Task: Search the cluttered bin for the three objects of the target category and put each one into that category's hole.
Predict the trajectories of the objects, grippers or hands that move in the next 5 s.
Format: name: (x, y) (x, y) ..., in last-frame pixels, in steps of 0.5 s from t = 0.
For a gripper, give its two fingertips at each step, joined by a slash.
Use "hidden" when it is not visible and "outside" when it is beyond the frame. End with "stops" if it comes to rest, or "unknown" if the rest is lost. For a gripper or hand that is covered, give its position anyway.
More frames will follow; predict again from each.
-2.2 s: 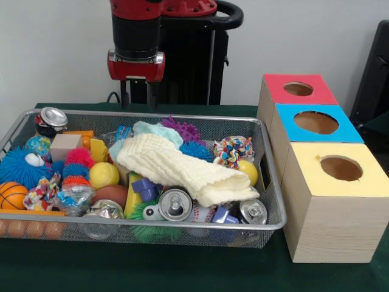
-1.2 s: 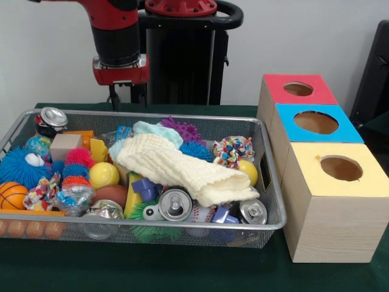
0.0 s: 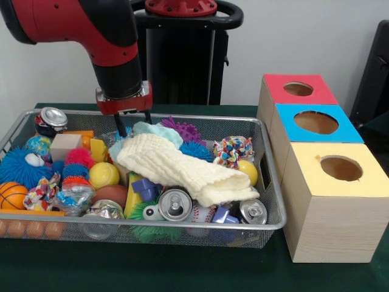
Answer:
light blue cloth: (148, 141) (147, 142) (144, 144) (141, 141) (131, 140) (117, 141) (98, 149) (94, 152) (91, 154) (85, 160) (82, 164)
crumpled multicolored wrapper: (43, 193) (43, 193) (42, 194) (42, 194) (42, 194) (42, 194) (41, 194) (41, 195) (40, 197) (36, 201) (39, 202)
yellow cheese wedge: (99, 151) (93, 150) (91, 149) (91, 149) (91, 151) (91, 152) hidden hidden hidden hidden hidden
gripper: (146, 133)/(126, 137) (144, 144)/(124, 147) (140, 150)/(120, 153) (135, 145)/(115, 148) (117, 144)/(96, 147) (88, 156)/(65, 158) (66, 169)/(42, 171) (66, 176)/(43, 179) (63, 182)/(40, 186) (59, 207)/(36, 212) (53, 214)/(37, 218)

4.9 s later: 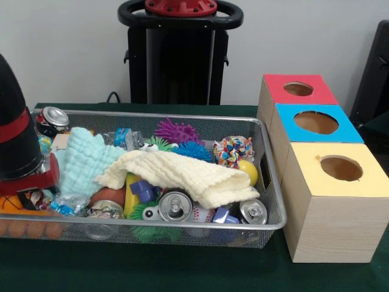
light blue cloth: (83, 163) (78, 166) (95, 153) (105, 139) (109, 131) (129, 132) (157, 137) (167, 137) (169, 136) stops
crumpled multicolored wrapper: (38, 202) (40, 204) (52, 174) (64, 133) (79, 108) (121, 113) (170, 130) (181, 133) (179, 134) (178, 129) (169, 116)
gripper: (56, 213)/(36, 218) (44, 215)/(44, 215) (59, 175)/(59, 175) (69, 130)/(69, 130) (83, 106)/(83, 106) (130, 119)/(130, 119) (180, 137)/(180, 137) (196, 133)/(181, 135) (199, 133)/(178, 136) (199, 127)/(178, 129) (193, 82)/(170, 83)

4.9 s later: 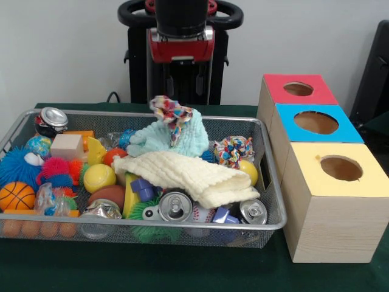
crumpled multicolored wrapper: (171, 116) (144, 120) stops
gripper: (193, 91)/(170, 92) (192, 66)/(167, 67) (191, 65)/(166, 66) (182, 70)/(156, 70) (112, 94)/(84, 93) (36, 116)/(9, 114) (33, 145)/(6, 143) (73, 174)/(49, 175) (91, 188)/(67, 190) (84, 188)/(60, 190) (86, 163)/(62, 165)

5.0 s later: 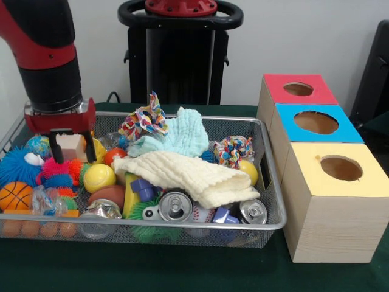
gripper: (86, 163)/(62, 164) (102, 153)/(79, 156) (99, 143)/(78, 145) (94, 138)/(73, 140) (89, 137)/(68, 139) (75, 132)/(54, 134) (71, 132)/(50, 133) (71, 145)/(50, 147) (70, 148)/(49, 149) (60, 151)/(47, 152) (51, 169)/(51, 169)

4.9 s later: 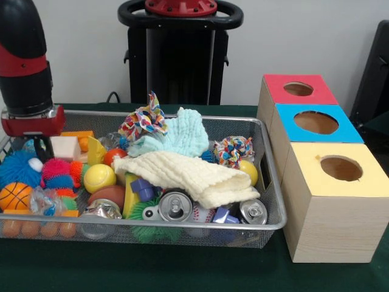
yellow cheese wedge: (96, 151) (97, 150) (97, 150) (97, 150) (97, 150) (97, 150) (99, 149) (105, 144) (114, 141) stops
gripper: (44, 161)/(44, 161) (64, 175)/(64, 175) (63, 175)/(63, 175) (71, 174)/(50, 176) (70, 173)/(50, 175) (75, 161)/(54, 163) (83, 139)/(63, 141) (93, 135)/(72, 137) (102, 131)/(82, 133) (100, 129)/(80, 131) (96, 127)/(76, 129)

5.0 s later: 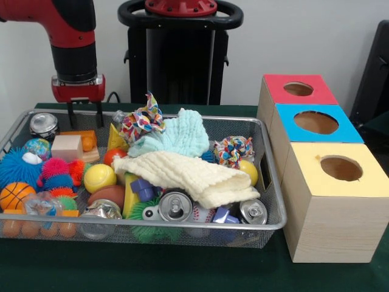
wooden cube: (67, 150) (67, 150) (67, 150) (66, 152) (65, 154) (64, 157) (65, 160) (67, 160) (67, 157) stops
crushed black soda can: (44, 127) (44, 126) (44, 126) (43, 127) (45, 128) (53, 129) (61, 130) (64, 130) (61, 131) (58, 131) (58, 131)
yellow cheese wedge: (117, 140) (117, 140) (117, 140) (117, 140) (117, 140) (120, 143) (125, 145) stops
gripper: (96, 127)/(77, 129) (100, 131)/(81, 133) (99, 132)/(81, 134) (98, 134)/(80, 136) (99, 137)/(80, 140) (105, 144)/(86, 147) (111, 148)/(92, 152) (112, 150)/(93, 154) (113, 147)/(93, 150) (100, 101)/(78, 102) (95, 87)/(72, 86)

